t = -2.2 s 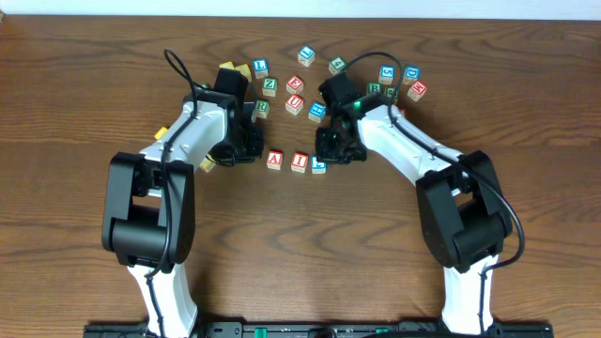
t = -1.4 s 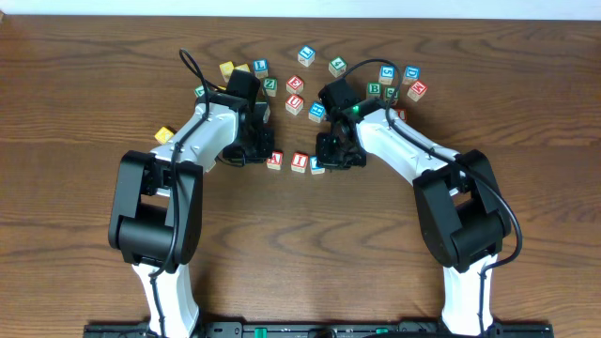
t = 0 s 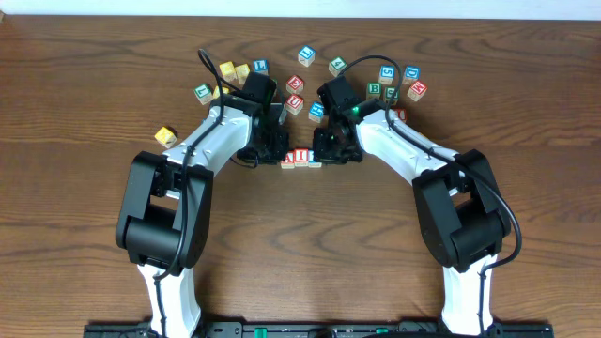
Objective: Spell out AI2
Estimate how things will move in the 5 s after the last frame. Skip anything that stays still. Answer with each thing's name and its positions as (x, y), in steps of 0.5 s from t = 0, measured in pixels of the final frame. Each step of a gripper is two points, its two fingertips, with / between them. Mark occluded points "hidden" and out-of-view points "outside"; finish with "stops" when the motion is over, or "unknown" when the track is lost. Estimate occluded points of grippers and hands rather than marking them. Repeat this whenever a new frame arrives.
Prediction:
robot's left gripper: (279, 157)/(280, 157) (281, 154)/(283, 154) (281, 155)/(282, 155) (267, 154)/(268, 154) (225, 110)/(227, 110) (219, 110)/(221, 110) (219, 110)/(221, 110) (219, 110)/(221, 110) (220, 108)/(221, 107) (176, 99)/(214, 93) (163, 104)/(214, 97)
robot's right gripper: (323, 158)/(323, 158) (326, 159)/(326, 159) (328, 158)/(328, 158) (337, 156)/(337, 156) (311, 121)/(311, 121) (304, 133)/(304, 133) (304, 141)/(304, 141) (303, 143)/(303, 143) (302, 140)/(303, 140) (350, 93)/(363, 93) (439, 120)/(497, 129)

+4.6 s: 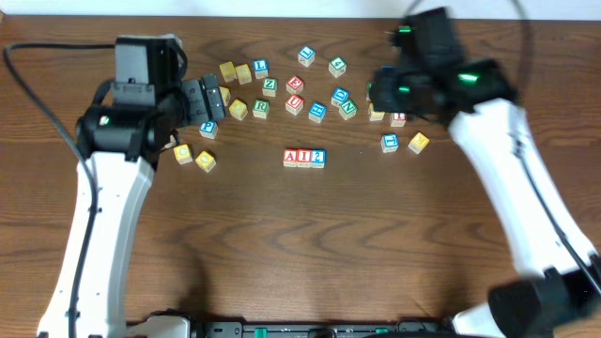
robot's left gripper: (165, 98)/(215, 90) (163, 104)/(214, 97) (163, 104)/(214, 97) (163, 104)/(214, 97) (163, 104)/(214, 97) (163, 104)/(214, 97) (163, 104)/(214, 97) (163, 104)/(214, 97) (163, 104)/(214, 97) (163, 104)/(214, 97) (114, 117)/(173, 104)
robot's right gripper: (370, 94)/(394, 96) (450, 130)/(511, 140) (473, 156)/(539, 166) (472, 131)/(537, 141) (446, 152)/(499, 159) (433, 180)/(480, 183) (428, 188)/(474, 191) (430, 190)/(478, 192) stops

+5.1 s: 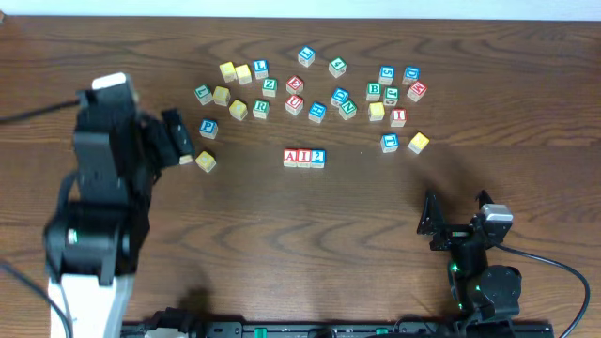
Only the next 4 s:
robot's left gripper: (111, 125)/(170, 110) (137, 161)/(193, 157) (148, 194)/(198, 190) stops

